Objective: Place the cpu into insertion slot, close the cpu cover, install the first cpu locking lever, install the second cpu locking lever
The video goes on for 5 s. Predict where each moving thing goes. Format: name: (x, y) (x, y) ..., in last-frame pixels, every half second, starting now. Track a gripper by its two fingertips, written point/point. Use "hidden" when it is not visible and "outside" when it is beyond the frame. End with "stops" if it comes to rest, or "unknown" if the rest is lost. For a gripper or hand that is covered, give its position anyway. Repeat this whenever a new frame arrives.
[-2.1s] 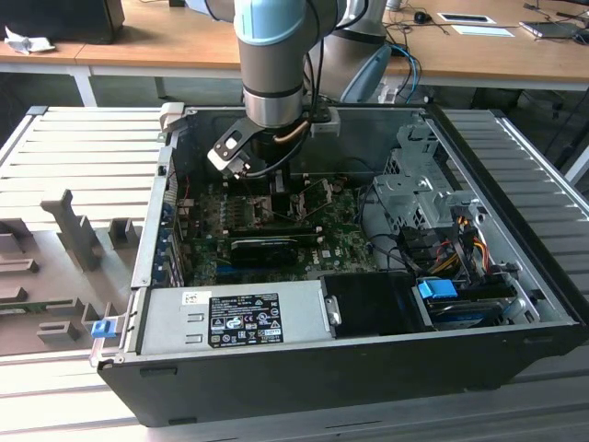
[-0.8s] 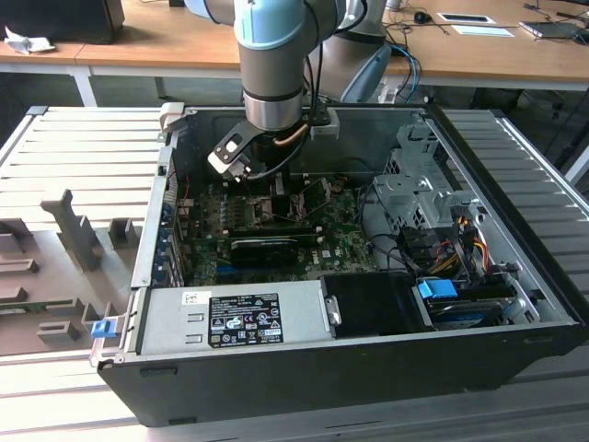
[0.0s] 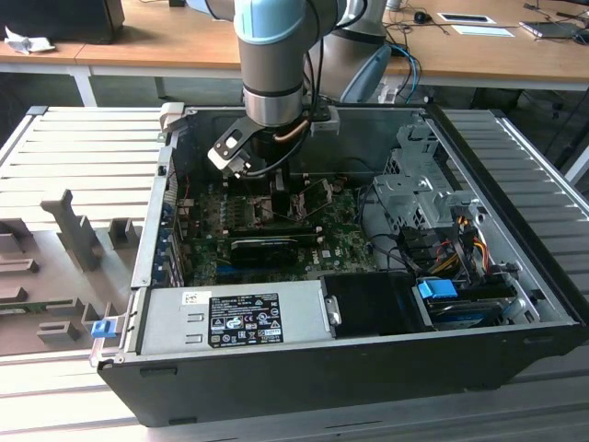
gripper: (284, 225)/(281, 203) (284, 221)/(281, 205) (283, 214)/(282, 211) (283, 212)/(282, 212) (283, 211)/(283, 211) (283, 210)/(283, 210) (284, 204)/(284, 204) (286, 203)/(286, 203) (289, 203)/(289, 203) (290, 202)/(290, 201) (291, 196)/(291, 196)

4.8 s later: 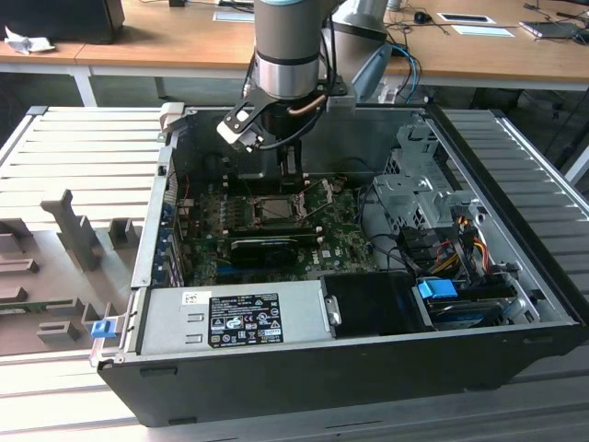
gripper: (291, 199)/(291, 198) (291, 194)/(291, 194) (294, 194)/(294, 194) (299, 194)/(299, 194) (305, 194)/(305, 193) (309, 191)/(309, 190) (311, 190)/(311, 189) (315, 189)/(315, 189) (320, 189)/(320, 189) (324, 189)/(323, 189) (327, 189)/(327, 188)

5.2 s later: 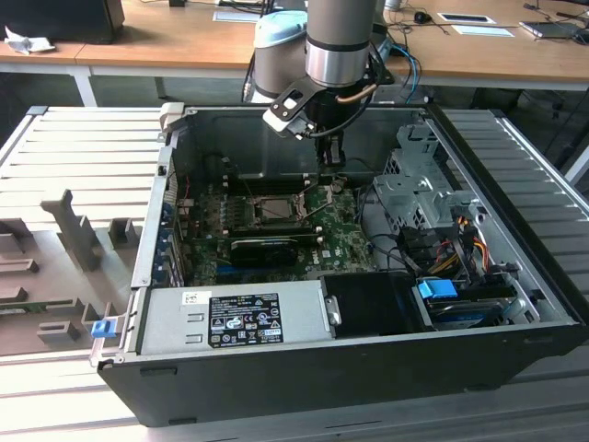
gripper: (328, 189)/(328, 188) (331, 188)/(331, 188) (334, 188)/(334, 188) (337, 188)/(337, 188) (340, 188)/(340, 187) (342, 188)/(342, 188) (344, 189)/(344, 188) (346, 189)/(346, 189) (347, 191)/(347, 191) (347, 195)/(347, 195) (343, 196)/(343, 195)

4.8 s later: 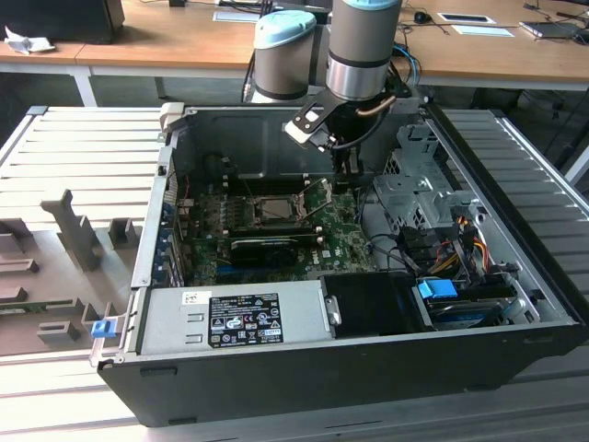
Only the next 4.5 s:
metal CPU socket cover: (316, 198) (315, 197) (314, 197) (312, 196) (311, 195) (309, 195) (306, 194) (304, 194) (301, 193) (298, 192)
gripper: (345, 196)/(345, 195) (342, 196)/(342, 195) (341, 196)/(341, 196) (338, 196)/(338, 196) (335, 196)/(335, 196) (330, 196)/(330, 196) (326, 197)/(326, 196) (320, 197)/(320, 197) (314, 198)/(314, 197) (309, 198)/(309, 198)

